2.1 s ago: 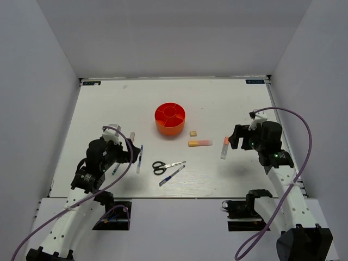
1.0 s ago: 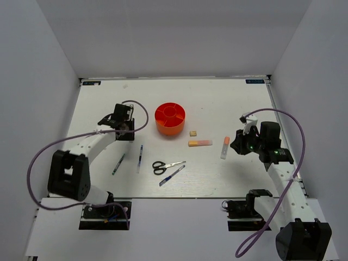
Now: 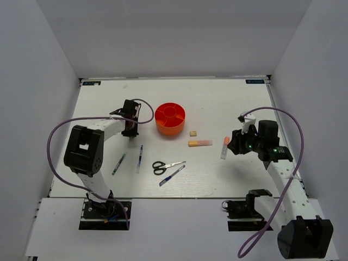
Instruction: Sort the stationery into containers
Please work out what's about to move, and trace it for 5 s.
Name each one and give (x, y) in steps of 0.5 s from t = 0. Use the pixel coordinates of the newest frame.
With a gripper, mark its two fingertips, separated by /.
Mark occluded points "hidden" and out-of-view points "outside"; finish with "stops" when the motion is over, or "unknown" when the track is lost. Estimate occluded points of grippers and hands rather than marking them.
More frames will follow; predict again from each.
white eraser: hidden (147, 122) (160, 118) (162, 120) hidden hidden (162, 123) (162, 123) (162, 123) (162, 123) hidden
robot's left gripper: (131, 136)/(133, 136) (147, 118)/(148, 118) (160, 116)/(161, 116) (158, 115)/(162, 114) (160, 111)/(160, 111) (131, 143)/(145, 145) (115, 157)/(130, 157) stops
robot's right gripper: (228, 146)/(235, 143) (231, 145)/(233, 144) (231, 145)/(233, 144) (231, 145)/(233, 144) (232, 144)/(232, 144) (213, 135)/(219, 132) (191, 132)/(199, 130) (189, 132)/(197, 130) (191, 133)/(197, 132) (195, 135)/(200, 134) (171, 122)/(173, 118)

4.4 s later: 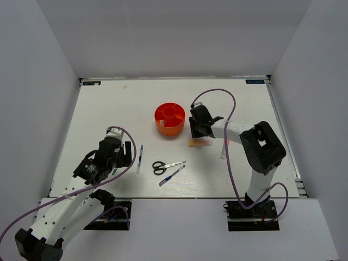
green pen: (120, 163) (120, 163) (120, 163) (120, 163) (120, 163) (120, 163) (120, 163) (120, 163) (120, 162) (122, 160) (139, 134)
robot's left gripper: (114, 156)/(130, 157) (114, 156)/(130, 157) (114, 157)/(130, 157) (114, 157)/(129, 158) (114, 157)/(129, 158) (114, 157)/(130, 158) (121, 158)/(124, 158) (121, 154)/(128, 154) (122, 153)/(126, 154) (124, 152)/(124, 152) (142, 122)/(142, 122)
robot's right gripper: (194, 134)/(198, 133) (180, 124)/(183, 121) (158, 122)/(158, 117) (158, 123)/(156, 118) (159, 119)/(157, 114) (162, 122)/(158, 114) (162, 114)/(162, 114) (198, 146)/(198, 145) (204, 153)/(204, 152) (205, 155)/(209, 148) (206, 154)/(211, 148)

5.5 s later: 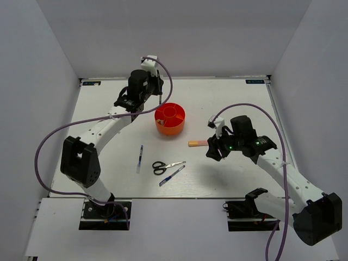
green pen: (160, 90) (165, 92) (167, 102) (173, 103) stops
blue pen with clear cap: (140, 159) (140, 159) (140, 159) (140, 159) (140, 159) (140, 159) (140, 158) (142, 146) (153, 101) (163, 93) (165, 94)
robot's left gripper: (162, 81)/(162, 81) (166, 80)/(166, 80) (168, 95)/(168, 95) (166, 91)/(172, 92) (146, 114)/(154, 115) (141, 148)/(146, 149) (138, 152)/(142, 152) (141, 150)/(141, 150) (156, 89)/(156, 89) (166, 87)/(166, 87) (167, 88)/(167, 88)
robot's right gripper: (206, 154)/(212, 148) (206, 155)/(212, 149) (207, 155)/(213, 148) (208, 155)/(214, 148) (211, 152)/(216, 148) (216, 149)/(217, 148) (216, 149)/(218, 148) (213, 151)/(221, 145) (217, 148)/(217, 148) stops

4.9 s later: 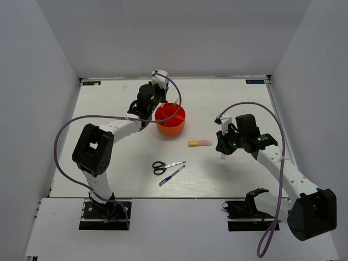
blue pen with clear cap: (165, 93) (165, 97) (174, 103) stops
robot's left gripper: (167, 87)/(167, 87) (168, 90)/(168, 90) (168, 94)/(172, 96) (160, 97)/(160, 97) (130, 159)/(136, 160) (126, 159)/(132, 159) stops
robot's right gripper: (216, 149)/(217, 148) (216, 149)/(217, 148) (215, 149)/(218, 147) (211, 154)/(216, 148) (193, 171)/(192, 164) (182, 173)/(181, 171) (182, 174)/(180, 172) (181, 171)/(179, 169) (180, 169)/(178, 166) (182, 168)/(180, 167) (181, 168)/(181, 168)

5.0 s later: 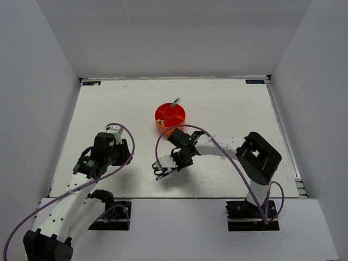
blue ballpoint pen: (169, 172) (181, 177) hidden hidden hidden hidden hidden hidden hidden (184, 111) (184, 111)
robot's left gripper: (125, 157)/(131, 157) (125, 157)/(131, 156) (124, 157)/(131, 156) (124, 156)/(130, 156) (124, 157)/(130, 156) (124, 157)/(130, 156) (124, 157)/(130, 156) (124, 157)/(130, 156) (124, 157)/(130, 156) (136, 157)/(142, 158) (142, 157)/(148, 159)
robot's right gripper: (181, 168)/(181, 168) (193, 172)/(193, 172) (199, 139)/(199, 139) (203, 104)/(203, 104) (200, 98)/(200, 98) (200, 102)/(200, 102) (194, 104)/(194, 104) (191, 106)/(188, 103) (193, 102)/(192, 100) (209, 138)/(213, 128) (203, 162)/(203, 151)

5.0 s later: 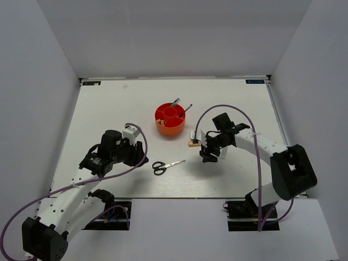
yellow-capped highlighter: (200, 143) (200, 143) (200, 143) (200, 143) (200, 145) (190, 134) (173, 121) (169, 117) (170, 117) (170, 118) (171, 125)
robot's left gripper: (142, 157)/(148, 159) (138, 158)/(145, 161) (137, 157)/(145, 160) (137, 157)/(144, 159) (136, 156)/(144, 159) (136, 156)/(144, 159) (135, 158)/(142, 161) stops
robot's right gripper: (202, 161)/(202, 150) (194, 144)/(193, 133) (194, 144)/(193, 134) (197, 148)/(196, 139) (197, 147)/(196, 144) (186, 136)/(186, 132) (166, 118)/(166, 116) (165, 116)/(164, 113) (166, 116)/(166, 113) (167, 117)/(167, 114) (169, 122)/(168, 116)

